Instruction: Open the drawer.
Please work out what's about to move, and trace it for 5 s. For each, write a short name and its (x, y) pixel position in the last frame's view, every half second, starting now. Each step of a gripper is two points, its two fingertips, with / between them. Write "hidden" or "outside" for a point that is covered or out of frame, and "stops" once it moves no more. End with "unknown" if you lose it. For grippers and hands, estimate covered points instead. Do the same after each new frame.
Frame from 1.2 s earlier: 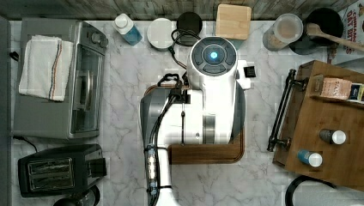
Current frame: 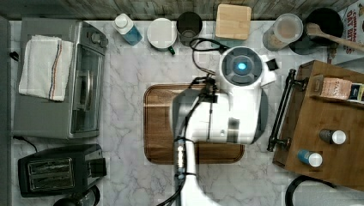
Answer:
wooden drawer with black handle: (320, 122) (320, 122) (320, 122) (320, 122) (320, 122) (320, 122) (320, 122) (320, 122) (320, 122) (316, 121) (299, 116)
gripper: (244, 94)/(219, 82) (287, 100)/(262, 86) (313, 112)/(289, 98) (311, 110)/(285, 99) (309, 106)/(283, 95) (297, 102)/(272, 93) (287, 105)/(264, 96) (285, 110)/(263, 101) (284, 109)/(262, 101) (283, 108)/(261, 101) (269, 103)/(249, 92)

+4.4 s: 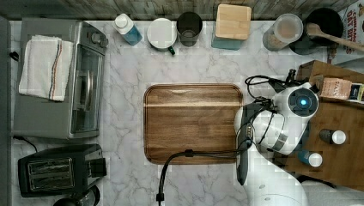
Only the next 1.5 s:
wooden drawer with black handle: (320, 122) (303, 117) (286, 112) (272, 109)
gripper: (284, 108)/(262, 102) (273, 105)/(253, 94) (247, 96)/(226, 86) (228, 92)/(207, 84)

